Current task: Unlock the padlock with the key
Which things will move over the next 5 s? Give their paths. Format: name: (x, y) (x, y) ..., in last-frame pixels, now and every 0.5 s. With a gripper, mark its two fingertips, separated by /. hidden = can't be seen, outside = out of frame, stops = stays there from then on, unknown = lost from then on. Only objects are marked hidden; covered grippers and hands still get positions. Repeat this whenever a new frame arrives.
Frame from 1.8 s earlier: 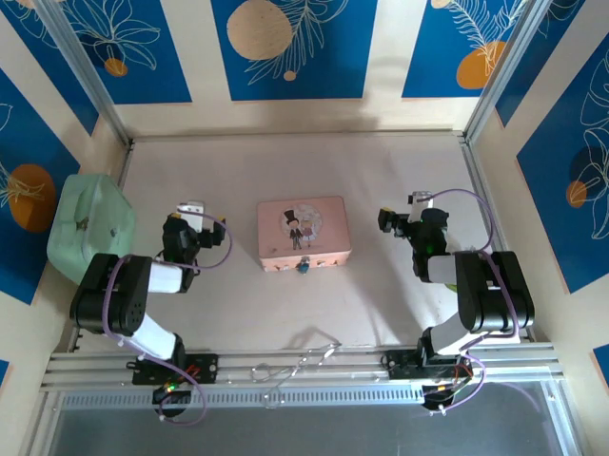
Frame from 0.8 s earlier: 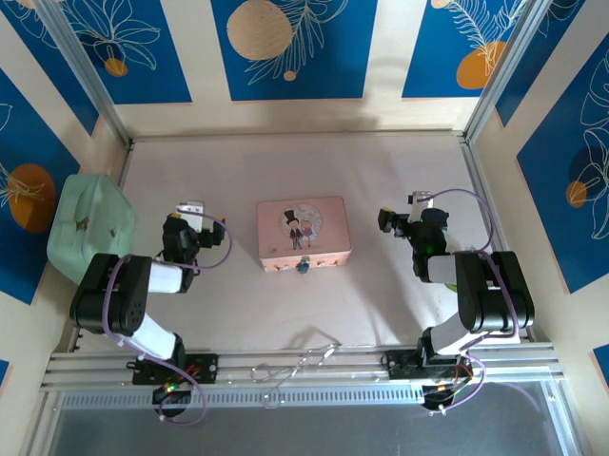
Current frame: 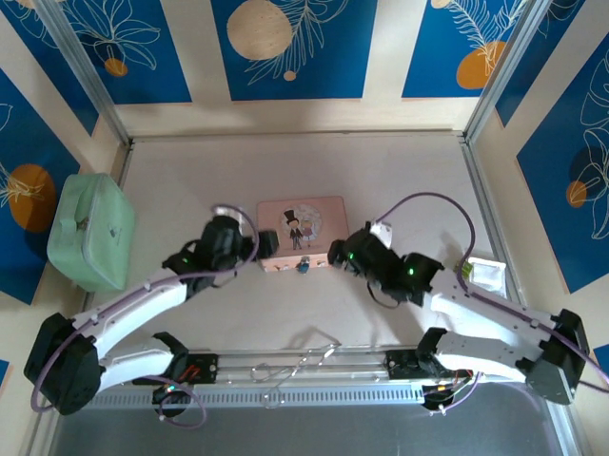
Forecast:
robot's left gripper: (235, 236)/(266, 231) (246, 262)/(271, 253) (248, 276)/(270, 264) (258, 270)/(276, 259) (260, 263)/(278, 253) (260, 259)/(280, 250) (258, 258)/(277, 249) (256, 257)/(275, 248) (255, 256)/(274, 247) (253, 255)/(272, 246) (250, 258)/(269, 249)
robot's right gripper: (340, 250)/(372, 260) (309, 273)/(340, 278) (304, 273)/(332, 274) (304, 268)/(326, 271) (298, 268)/(316, 270) (297, 270)/(315, 271) (295, 268)/(312, 269) (294, 266)/(310, 267) (297, 268)/(310, 268) (300, 267)/(309, 268) (298, 266)/(305, 267)

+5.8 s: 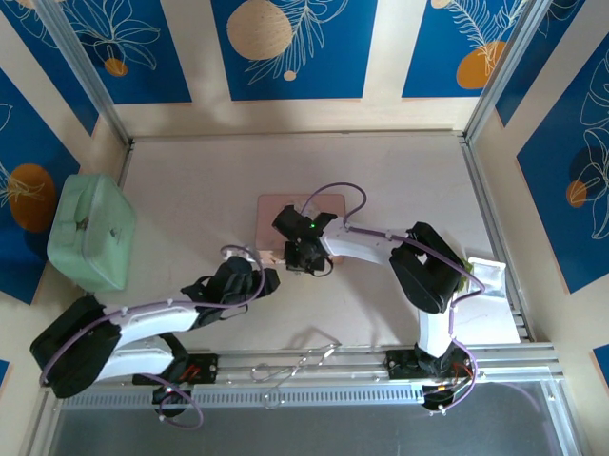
robot's left gripper: (263, 275)/(274, 271) (278, 275)/(288, 271) (283, 272)/(293, 270) (287, 270)/(292, 270) (291, 269)/(292, 269) (292, 270)/(293, 270) (295, 271)/(296, 271) stops
robot's right gripper: (296, 269)/(302, 270) (295, 269)/(302, 270) (294, 268)/(300, 269) (293, 267)/(299, 268) (292, 267)/(298, 268) (300, 268)/(318, 271) (308, 261)/(322, 267) (299, 261)/(311, 267) (298, 263)/(311, 270) (294, 261)/(306, 266) (291, 266)/(304, 270)

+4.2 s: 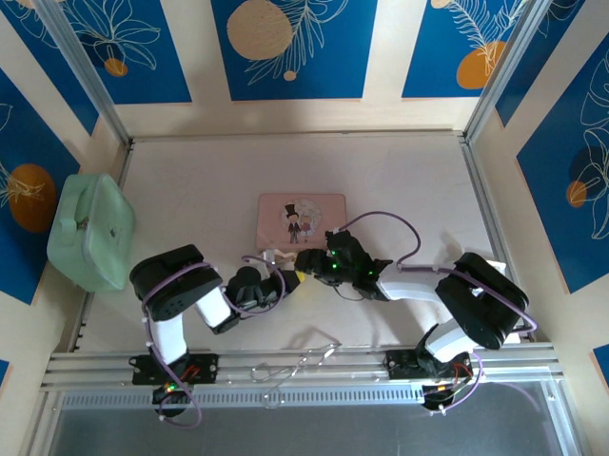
robot's left gripper: (299, 272)/(299, 272) (298, 272)/(299, 271) (298, 273)/(298, 272) (290, 273)/(300, 265) (289, 266)/(295, 265) (280, 275)/(292, 272) (287, 272)/(292, 270) stops
robot's right gripper: (297, 263)/(310, 269) (294, 263)/(306, 268) (293, 267)/(303, 270) (294, 260)/(300, 262) (295, 266)/(300, 268) (294, 266)/(299, 268) (293, 264)/(298, 266) (292, 263)/(297, 265) (288, 267)/(303, 272) stops

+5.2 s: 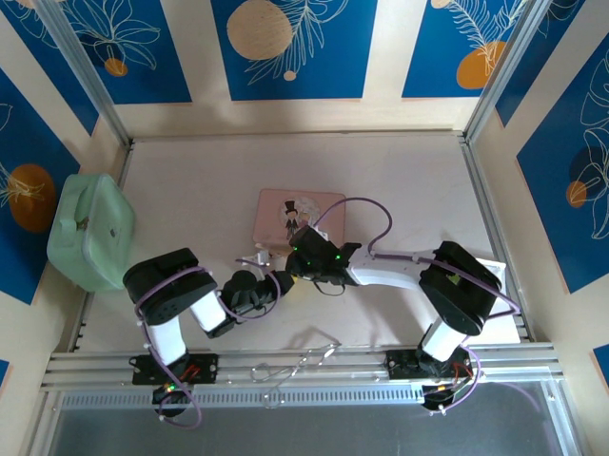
robot's left gripper: (291, 270)/(291, 270) (290, 270)/(291, 270) (285, 273)/(292, 269) (262, 273)/(269, 268) (229, 281)/(237, 276) (235, 285)/(242, 281) (237, 285)/(244, 281) (251, 278)/(263, 273) (275, 270)/(288, 267) (281, 265)/(289, 263) (286, 260)/(289, 259)
robot's right gripper: (293, 266)/(303, 268) (296, 266)/(300, 267) (297, 265)/(300, 265) (291, 262)/(307, 265) (292, 257)/(309, 258) (290, 255)/(305, 256) (297, 257)/(304, 257) (292, 261)/(299, 262) (290, 258)/(296, 259) stops

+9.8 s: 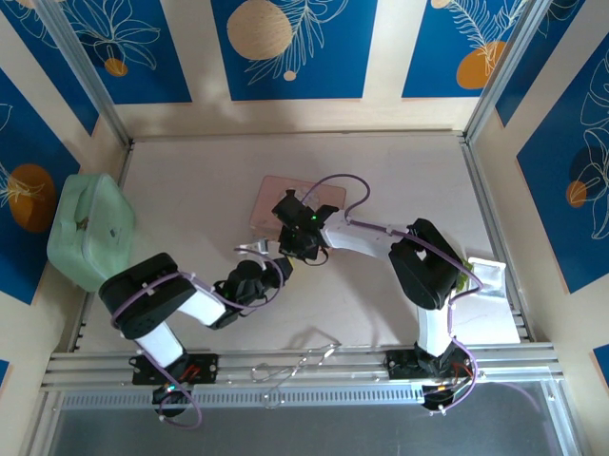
robot's left gripper: (281, 256)/(285, 255) (285, 256)/(285, 255) (289, 254)/(290, 254) (286, 257)/(287, 257) (272, 266)/(287, 267) (237, 263)/(255, 259) (242, 263)/(256, 258) (243, 259)/(256, 254) (235, 256)/(247, 250) (239, 261)/(250, 256) (239, 260)/(250, 255)
robot's right gripper: (288, 252)/(293, 254) (289, 253)/(295, 254) (293, 252)/(298, 254) (291, 251)/(295, 253) (285, 259)/(287, 260) (286, 260)/(288, 261) (283, 259)/(293, 262) (287, 262)/(304, 267) (279, 260)/(297, 263) (285, 263)/(296, 264) (277, 259)/(293, 260)

